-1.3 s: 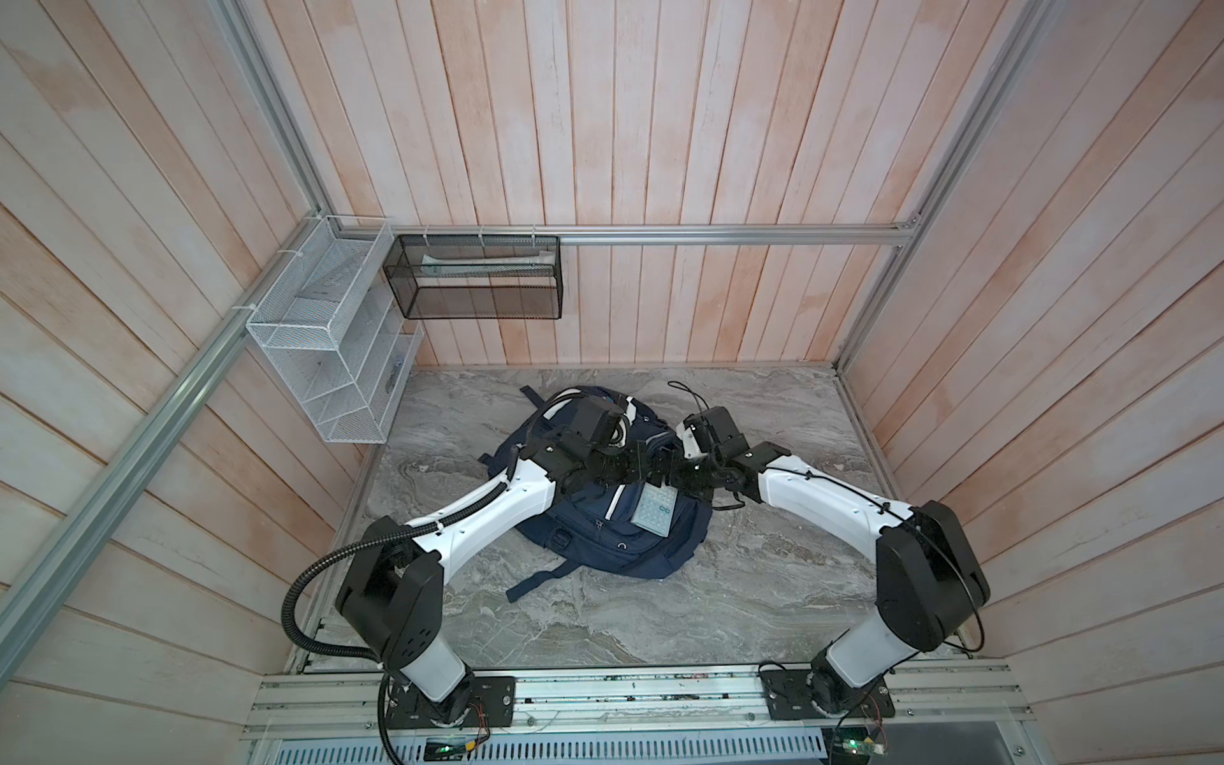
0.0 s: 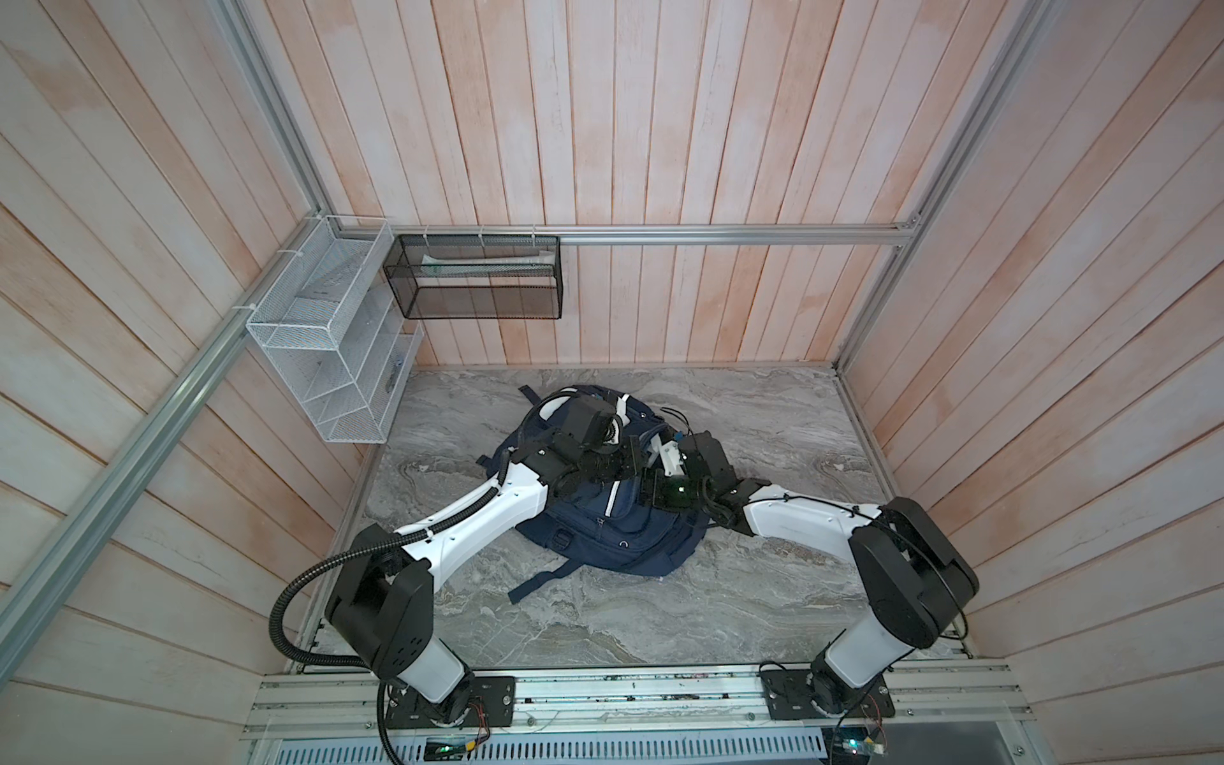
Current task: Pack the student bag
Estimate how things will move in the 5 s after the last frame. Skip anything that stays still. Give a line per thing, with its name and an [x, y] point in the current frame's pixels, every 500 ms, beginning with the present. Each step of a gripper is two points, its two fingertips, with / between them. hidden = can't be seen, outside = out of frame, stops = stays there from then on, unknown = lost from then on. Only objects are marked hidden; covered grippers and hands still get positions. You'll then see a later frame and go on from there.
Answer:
robot's left gripper: [648, 461]/[649, 461] [659, 482]/[676, 479] [582, 502]/[603, 489] [593, 509]/[595, 507] [600, 504]/[600, 503] [597, 504]/[597, 504] [598, 503]/[599, 502] [625, 528]/[640, 518] [621, 528]/[623, 527] [577, 505]/[578, 504] [542, 492]/[555, 481]
robot's right gripper: [616, 488]/[638, 493] [649, 535]/[682, 533] [647, 565]/[679, 559] [578, 552]/[600, 545] [600, 531]/[611, 530] [617, 537]/[618, 537] [654, 535]/[655, 534] [640, 546]/[641, 545] [692, 501]/[693, 501] [681, 513]/[682, 512] [597, 559]/[598, 558]

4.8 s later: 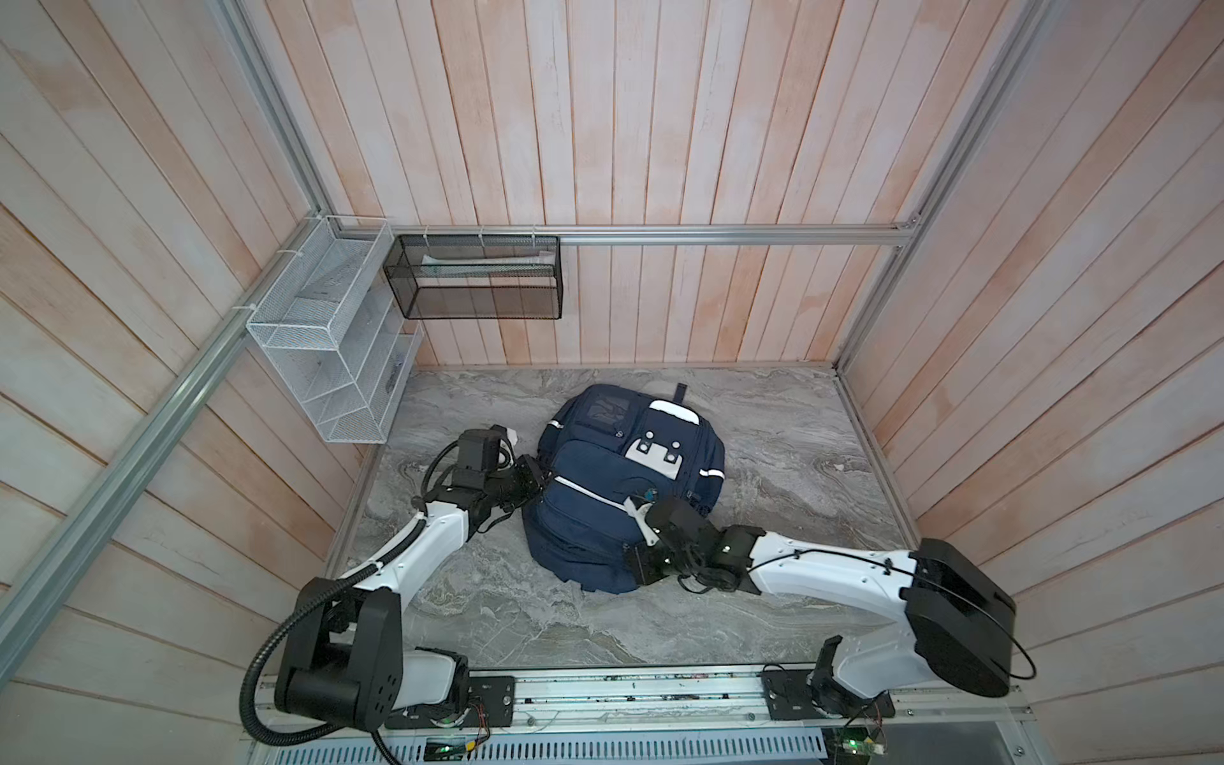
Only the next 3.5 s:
robot's left gripper: [549, 480]/[557, 473] [592, 517]/[608, 507] [579, 519]/[599, 505] [596, 520]/[596, 519] [594, 525]/[595, 524] [606, 537]/[633, 524] [475, 472]/[523, 468] [439, 468]/[485, 461]
robot's right gripper: [624, 558]/[625, 557] [596, 557]/[597, 557] [607, 553]/[608, 553] [613, 553]/[614, 552] [669, 520]/[670, 519] [708, 489]/[744, 492] [793, 488]/[840, 501] [785, 469]/[832, 476]

